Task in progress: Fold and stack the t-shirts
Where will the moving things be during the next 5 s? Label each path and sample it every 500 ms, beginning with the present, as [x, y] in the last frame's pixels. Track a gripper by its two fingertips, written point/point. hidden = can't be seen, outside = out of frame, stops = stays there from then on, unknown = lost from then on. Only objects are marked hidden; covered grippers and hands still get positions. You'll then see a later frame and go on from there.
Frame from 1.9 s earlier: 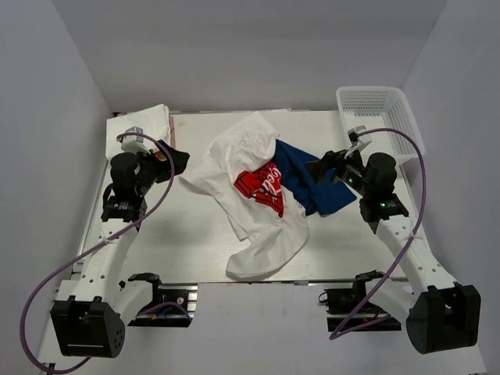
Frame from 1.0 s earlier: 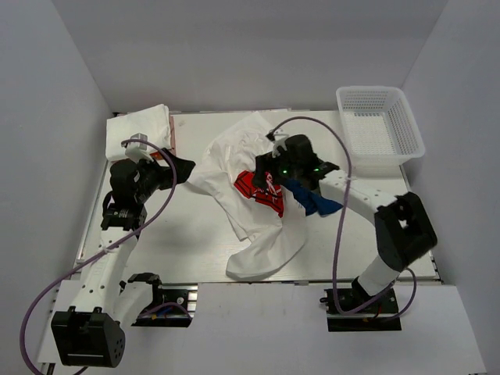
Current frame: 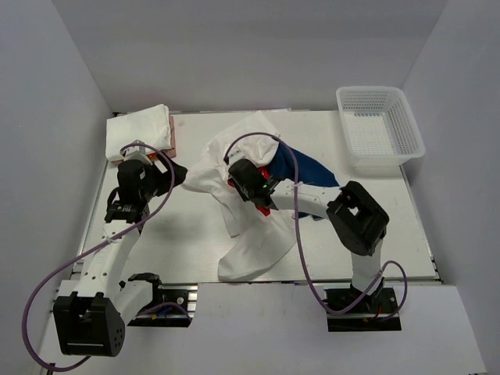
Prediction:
white t-shirt with red print: [252, 203] [258, 142] [311, 76] [292, 76] [277, 121] [268, 173] [266, 194] [274, 168] [308, 103] [413, 65] [389, 114]
dark blue t-shirt: [300, 178] [296, 191] [297, 157] [295, 156] [293, 163] [289, 166] [288, 164] stops
robot's left gripper: [166, 180]/[185, 169] [169, 179]/[188, 169] [170, 178]/[189, 168] [171, 180]/[190, 169] [171, 179]/[190, 169] [171, 180]/[190, 169] [173, 181]/[191, 170] [173, 183]/[191, 172] [174, 183]/[192, 171] [173, 175]/[191, 163] [172, 171]/[190, 158]
robot's right gripper: [246, 187]/[246, 187] [273, 97]/[273, 97] [332, 13]/[332, 13] [309, 9]/[309, 9] [286, 31]/[286, 31] [268, 155]/[290, 150] [263, 185]/[285, 178] [273, 145]/[273, 145] [343, 31]/[343, 31] [439, 0]/[439, 0] [397, 61]/[397, 61]

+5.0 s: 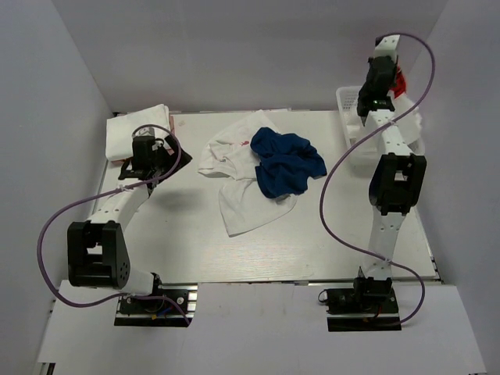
white t-shirt with red print: [388, 116] [377, 120] [370, 123] stops
dark blue t-shirt: [287, 162] [287, 162] [287, 162] [287, 162] [283, 154] [316, 112] [406, 50] [386, 108] [376, 125] stops
robot's left gripper: [172, 170]/[190, 158] [171, 174]/[190, 161] [165, 166]/[184, 153] [164, 185]/[183, 170] [163, 185]/[182, 171] [165, 187]/[184, 172] [168, 188]/[186, 174] [175, 178]/[193, 165] [176, 177]/[194, 165] [184, 170]/[203, 159] [194, 172]/[212, 165]
robot's right gripper: [393, 67]/[393, 67] [386, 122]/[387, 122] [367, 101]/[391, 108] [274, 156]/[293, 149] [279, 151]/[280, 151] [339, 65]/[341, 65] [422, 13]/[425, 14] [384, 126]/[386, 126] [375, 133]/[397, 141] [331, 117]/[358, 120] [287, 187]/[310, 185]

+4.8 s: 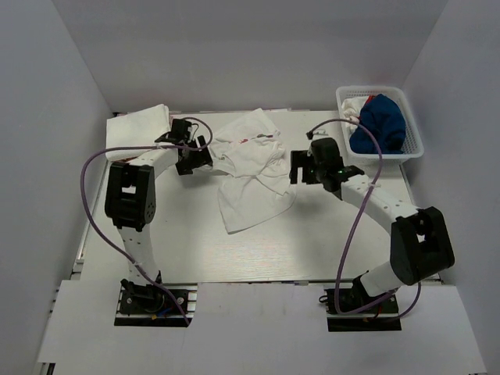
white SpongeBob t-shirt: [250, 170] [251, 170] [252, 165] [237, 156] [235, 167] [241, 187] [242, 194] stops
robot's left gripper: [192, 172]/[211, 165] [206, 165]/[208, 164] [201, 145]/[201, 145] [148, 100]/[148, 100] [105, 112]/[105, 112] [181, 143]/[181, 143] [171, 163]/[193, 152] [154, 231]/[173, 213] [163, 228]/[171, 220] [171, 216]/[171, 216] [168, 216]/[168, 216]
robot's right gripper: [291, 175]/[314, 173] [281, 199]/[302, 197] [299, 173]/[299, 173] [350, 122]/[350, 122] [387, 118]/[387, 118] [339, 155]/[339, 155] [317, 156]/[340, 161] [326, 171]/[348, 180] [330, 183]/[352, 194] [329, 187]/[351, 196] [333, 192]/[339, 194]

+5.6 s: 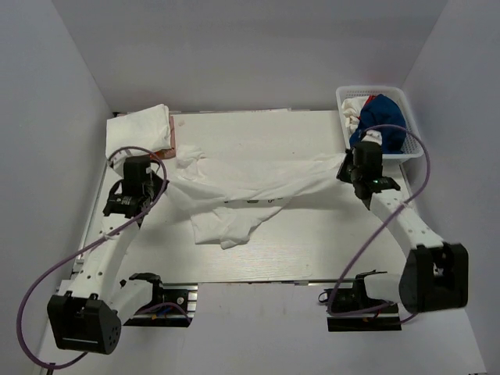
white SpongeBob t-shirt: [245, 190] [248, 160] [251, 149] [254, 180] [252, 215] stops
robot's left gripper: [162, 181]/[162, 181] [99, 112]/[99, 112] outside [27, 13]/[27, 13] [177, 120]/[195, 114] [179, 129]/[200, 122] [238, 165]/[257, 164] [255, 198]/[275, 201] [249, 202]/[270, 205] [245, 204]/[267, 209] [244, 206]/[267, 211]
robot's right gripper: [342, 169]/[342, 169] [387, 107]/[387, 107] [496, 79]/[496, 79] [443, 80]/[443, 80] [336, 151]/[345, 154] [318, 153]/[338, 159] [298, 155]/[318, 159] [296, 156]/[316, 161] [297, 166]/[318, 171] [291, 165]/[311, 169] [291, 151]/[311, 158]

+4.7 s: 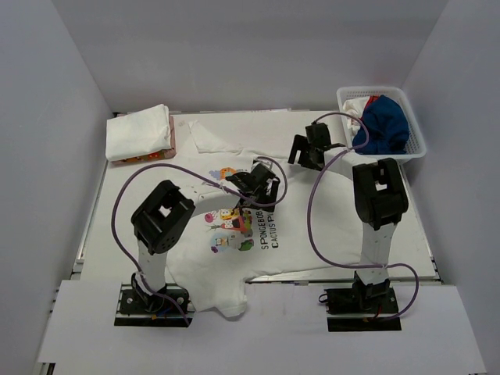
white SpongeBob t-shirt: [254, 216] [255, 214] [255, 214] [254, 215] [254, 215] [259, 196] [259, 178] stops
robot's left gripper: [245, 205]/[267, 210] [244, 207]/[267, 211] [245, 206]/[268, 209] [217, 199]/[242, 198] [179, 209]/[202, 201] [196, 170]/[217, 163] [201, 148]/[222, 145] [198, 198]/[221, 193] [190, 249]/[212, 238] [185, 237]/[206, 223] [191, 243]/[212, 230]
robot's right gripper: [292, 161]/[312, 167] [293, 141]/[312, 149] [298, 119]/[318, 125] [303, 166]/[325, 170] [303, 184]/[324, 189] [306, 170]/[327, 176] [307, 146]/[328, 150] [288, 172]/[309, 172] [289, 204]/[310, 205] [241, 250]/[252, 232] [227, 258]/[233, 245]

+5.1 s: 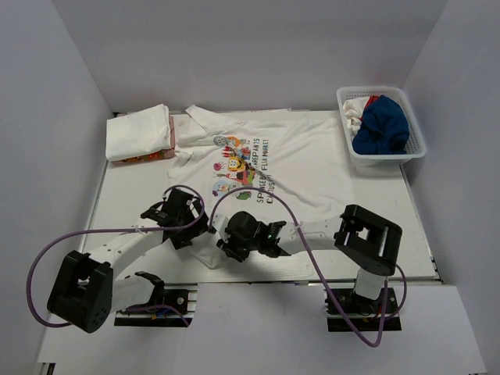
robot's left gripper: [192, 242]/[213, 230] [191, 242]/[212, 229] [190, 241]/[212, 230] [189, 228]/[212, 217] [174, 238]/[198, 226] [169, 232]/[193, 219] [177, 235]/[201, 224] [193, 251]/[216, 242] [193, 263]/[216, 255] [194, 270]/[208, 263] [201, 265]/[201, 265]
robot's right gripper: [227, 254]/[229, 248] [238, 245]/[238, 245] [256, 254]/[268, 241] [239, 261]/[247, 243] [218, 262]/[224, 242] [216, 234]/[216, 234] [217, 216]/[224, 210] [226, 227]/[235, 219] [235, 241]/[244, 232] [242, 244]/[251, 237] [240, 244]/[241, 243]

